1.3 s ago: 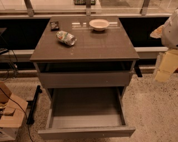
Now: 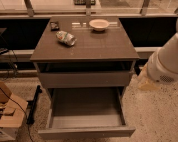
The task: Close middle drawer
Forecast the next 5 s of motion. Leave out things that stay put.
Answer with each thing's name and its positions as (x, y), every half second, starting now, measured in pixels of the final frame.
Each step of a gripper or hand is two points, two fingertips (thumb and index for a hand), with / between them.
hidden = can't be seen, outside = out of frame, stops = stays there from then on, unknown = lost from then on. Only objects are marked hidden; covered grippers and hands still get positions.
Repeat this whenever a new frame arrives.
grey wooden drawer: (86, 112) (86, 112) (86, 112) (86, 112) (86, 112) (86, 112) (86, 112) (86, 112) (86, 111) (86, 109) (86, 104)
robot gripper with yellow fingers: (140, 88)/(138, 80) (137, 94)/(137, 87) (135, 96)/(135, 90) (131, 108)/(132, 103) (127, 118)/(129, 113) (125, 124)/(127, 120) (123, 129)/(125, 125) (122, 133)/(123, 130) (121, 134)/(121, 131) (121, 135)/(120, 131) (120, 132)/(119, 129)

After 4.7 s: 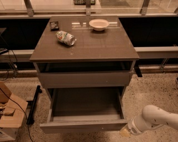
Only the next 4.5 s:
grey wooden drawer: (86, 108) (86, 102) (86, 100) (86, 100) (86, 100) (86, 97) (86, 94) (86, 93) stops
robot gripper with yellow fingers: (122, 135)/(121, 131) (119, 131)/(118, 128) (118, 131)/(117, 128) (116, 127)/(115, 124) (111, 118)/(109, 115) (109, 113)/(108, 110) (108, 108)/(107, 105) (106, 105)/(106, 102) stops
human hand: outside outside outside outside outside outside outside (164, 26)/(169, 33) (157, 23)/(162, 30) (158, 22)/(163, 28)

